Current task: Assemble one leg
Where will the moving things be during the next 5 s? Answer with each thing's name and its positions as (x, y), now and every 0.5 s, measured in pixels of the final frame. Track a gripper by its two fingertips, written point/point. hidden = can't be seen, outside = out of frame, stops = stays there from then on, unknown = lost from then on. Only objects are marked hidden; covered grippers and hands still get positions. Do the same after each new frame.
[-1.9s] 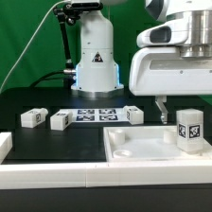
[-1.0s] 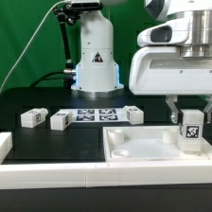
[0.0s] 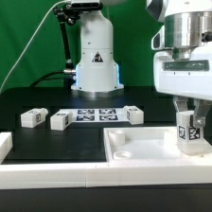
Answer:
gripper: (186, 123)/(195, 126) (187, 123)/(195, 126) (176, 122)/(210, 127) (171, 124)/outside (171, 124)/(210, 124) (182, 124)/(200, 124) (184, 124)/(201, 126) (188, 123)/(196, 127) (192, 123)/(195, 127) (193, 123)/(195, 127) (185, 122)/(206, 128)

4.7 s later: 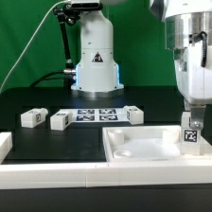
gripper: (191, 122)/(198, 128) (182, 122)/(210, 128) (179, 124)/outside (171, 127)/outside (181, 127)/(200, 128) (181, 128)/(199, 129) (182, 127)/(195, 129) (186, 128)/(191, 131) (196, 128)/(194, 131) (194, 127)/(196, 132) (186, 125)/(206, 133)

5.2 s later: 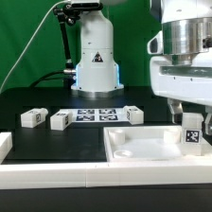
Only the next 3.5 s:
gripper: (180, 125)/(208, 132) (174, 124)/outside (173, 127)/outside (183, 128)/(202, 129) (183, 128)/(200, 130) (187, 128)/(197, 131) (193, 130)/(194, 133) (192, 130)/(189, 133)

